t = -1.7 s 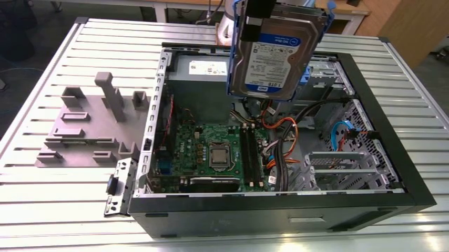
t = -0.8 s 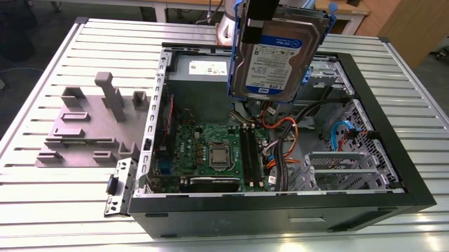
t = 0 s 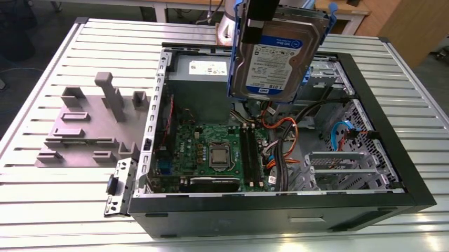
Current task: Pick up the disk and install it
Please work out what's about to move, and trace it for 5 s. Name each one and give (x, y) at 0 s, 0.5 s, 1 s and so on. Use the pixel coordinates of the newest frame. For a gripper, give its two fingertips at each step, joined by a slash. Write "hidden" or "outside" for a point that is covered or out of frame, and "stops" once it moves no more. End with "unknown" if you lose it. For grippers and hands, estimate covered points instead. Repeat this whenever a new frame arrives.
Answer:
hard disk in blue caddy: (274, 54) (274, 56) (275, 57) (276, 59) (277, 62) (278, 65) (280, 68) (281, 71) (283, 73) (285, 76) (287, 80)
gripper: (251, 29)/(251, 41) (251, 31)/(251, 43) (252, 33)/(251, 45) (251, 35)/(252, 47) (252, 38)/(252, 51) (252, 41)/(253, 54) (253, 44)/(254, 58) (257, 47)/(258, 61) (260, 49)/(262, 63) (261, 53)/(263, 67) (263, 57)/(265, 72)

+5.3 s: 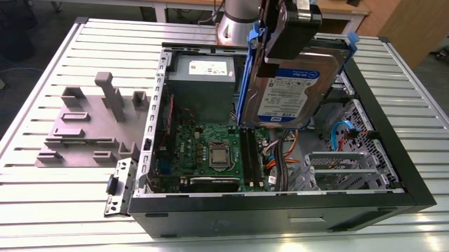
hard disk in blue caddy: (288, 82) (291, 84) (295, 85) (300, 86) (304, 89) (307, 92) (313, 95) (319, 99) (324, 102) (328, 105) (330, 106)
gripper: (263, 59)/(266, 74) (266, 62)/(268, 76) (271, 63)/(274, 78) (277, 63)/(280, 78) (280, 66)/(284, 81) (283, 69)/(287, 85) (287, 74)/(291, 90) (295, 77)/(299, 93) (300, 79)/(305, 96) (304, 82)/(309, 98) (307, 85)/(312, 101)

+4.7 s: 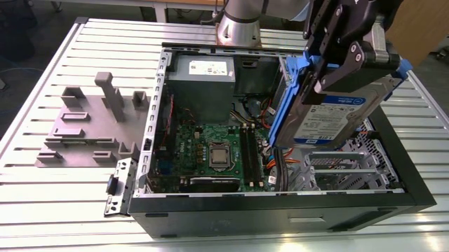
hard disk in blue caddy: (329, 106) (331, 107) (332, 107) (332, 108) (335, 108) (338, 109) (342, 110) (342, 111) (345, 113) (349, 116) (354, 118)
gripper: (305, 83)/(310, 100) (307, 85)/(312, 102) (307, 85)/(312, 102) (308, 85)/(313, 102) (311, 86)/(316, 103) (315, 87)/(321, 104) (318, 89)/(324, 106) (318, 89)/(324, 106) (321, 92)/(327, 109) (325, 95)/(331, 112) (330, 97)/(337, 114)

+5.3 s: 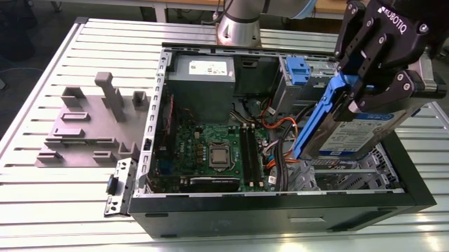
hard disk in blue caddy: (357, 120) (361, 121) (364, 123) (367, 124) (370, 125) (373, 126) (374, 127) (373, 128) stops
gripper: (333, 99)/(340, 116) (337, 100)/(344, 117) (341, 101)/(348, 118) (344, 103)/(351, 120) (349, 104)/(357, 121) (353, 105)/(361, 122) (355, 106)/(363, 123) (354, 108)/(362, 125) (353, 110)/(361, 126) stops

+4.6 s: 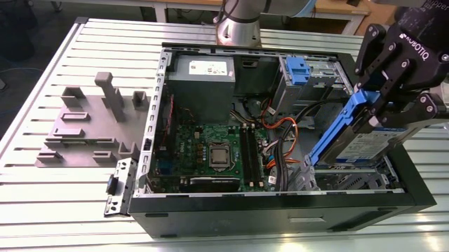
gripper: (353, 111)/(360, 128) (352, 113)/(360, 129) (352, 114)/(360, 130) (352, 115)/(359, 131) (352, 116)/(359, 133) (352, 117)/(359, 134) stops

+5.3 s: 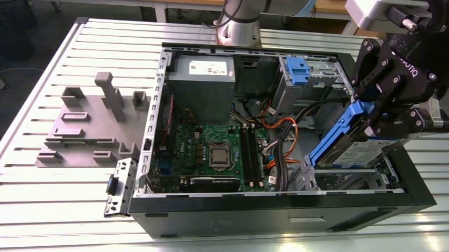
hard disk in blue caddy: (368, 137) (342, 162) (332, 172) stops
gripper: (350, 121)/(358, 137) (350, 120)/(358, 138) (348, 121)/(357, 141) (345, 125)/(353, 145) (344, 134)/(347, 143) (342, 141)/(342, 142) (339, 145)/(339, 145) (339, 146)/(339, 146) (339, 146)/(339, 146) (339, 146)/(339, 146) (343, 146)/(344, 146)

